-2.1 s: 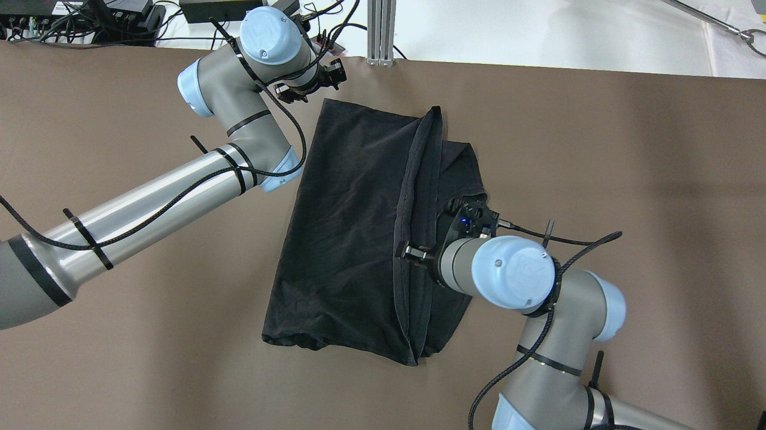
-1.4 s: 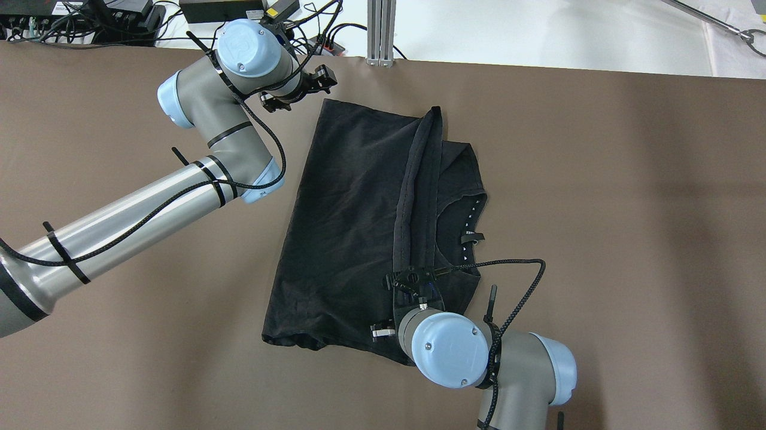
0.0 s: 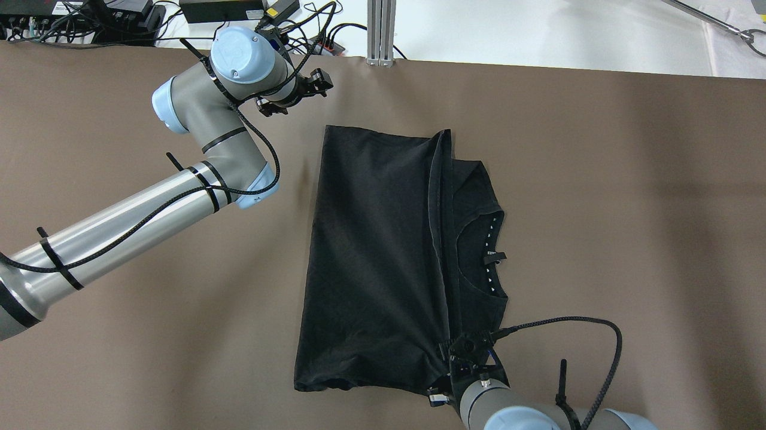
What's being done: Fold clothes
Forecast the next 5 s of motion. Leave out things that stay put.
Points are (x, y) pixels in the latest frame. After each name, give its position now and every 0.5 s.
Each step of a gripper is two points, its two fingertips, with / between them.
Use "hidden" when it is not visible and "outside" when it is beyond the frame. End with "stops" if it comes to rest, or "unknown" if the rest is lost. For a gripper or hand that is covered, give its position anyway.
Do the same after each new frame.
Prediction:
black t-shirt: (395, 263) (395, 268) (395, 268) (395, 268) (395, 268) (395, 268) (395, 268) (402, 268) (414, 270) stops
robot's right gripper: (451, 375)/(451, 375) (456, 371)/(464, 369) (439, 320)/(482, 312) (434, 296)/(475, 288) (431, 296)/(471, 288) (423, 291)/(464, 283) (434, 296)/(474, 288) (454, 294)/(493, 285) (488, 288)/(528, 277) (489, 280)/(529, 269) (454, 263)/(494, 255)

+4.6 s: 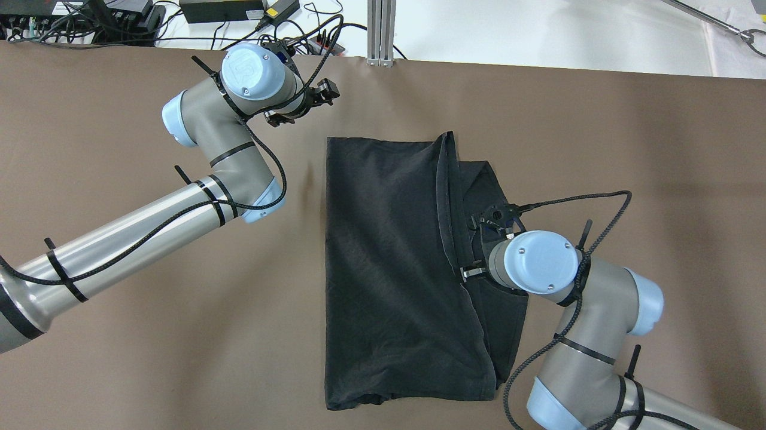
black t-shirt: (418, 270) (418, 270) (418, 270) (418, 270) (418, 270) (439, 271) stops
robot's left gripper: (293, 117)/(328, 101) (296, 120)/(332, 104) (301, 125)/(336, 108) (307, 130)/(342, 114) (311, 134)/(346, 118) (312, 134)/(347, 118) (312, 134)/(348, 117) (312, 133)/(348, 116) (311, 130)/(347, 114) (309, 125)/(345, 108) (310, 124)/(346, 107)
robot's right gripper: (476, 274)/(516, 264) (450, 261)/(490, 253) (443, 257)/(483, 250) (445, 257)/(484, 251) (452, 261)/(492, 254) (477, 257)/(515, 246) (508, 247)/(546, 234) (493, 226)/(532, 213) (462, 204)/(501, 196) (492, 187)/(529, 177) (495, 181)/(535, 177)

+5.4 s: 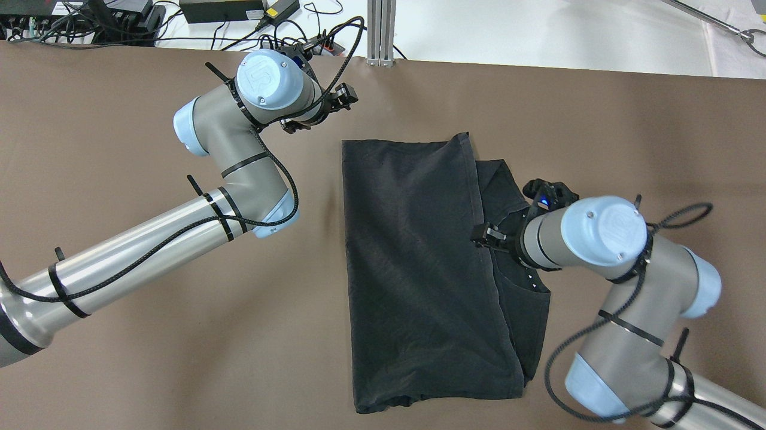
robot's left gripper: (310, 124)/(346, 106) (305, 126)/(341, 108) (301, 126)/(338, 109) (298, 129)/(335, 112) (299, 131)/(337, 114) (297, 174)/(335, 154) (281, 301)/(318, 277) (292, 386)/(327, 362) (302, 394)/(326, 378) (316, 393)/(334, 380) (321, 399)/(337, 388)
robot's right gripper: (479, 238)/(519, 254) (496, 312)/(527, 338) (503, 371)/(529, 391) (505, 379)/(526, 394) (507, 383)/(512, 387) (476, 388)/(481, 392) stops

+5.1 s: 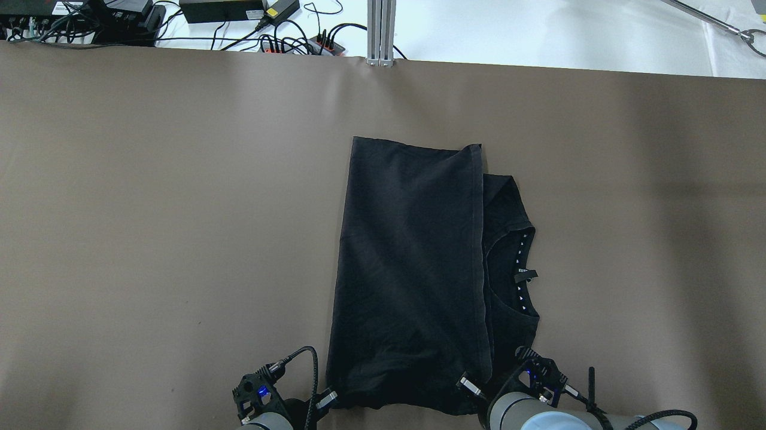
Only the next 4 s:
black t-shirt: (427, 278) (427, 278) (428, 276) (431, 251) (434, 222) (437, 199) (437, 192) stops
robot's left gripper: (322, 400)/(337, 389) (332, 387)/(333, 386) (335, 331)/(336, 330) (345, 214)/(346, 213) (356, 126)/(356, 125) (347, 109)/(358, 97) (332, 108)/(363, 81) (250, 94)/(289, 87) (54, 74)/(100, 93)
robot's right gripper: (471, 389)/(476, 394) (472, 388)/(477, 393) (471, 359)/(476, 364) (493, 237)/(498, 243) (500, 161)/(505, 164) (492, 132)/(510, 141) (495, 116)/(530, 131) (575, 127)/(614, 125) (716, 128)/(762, 114)

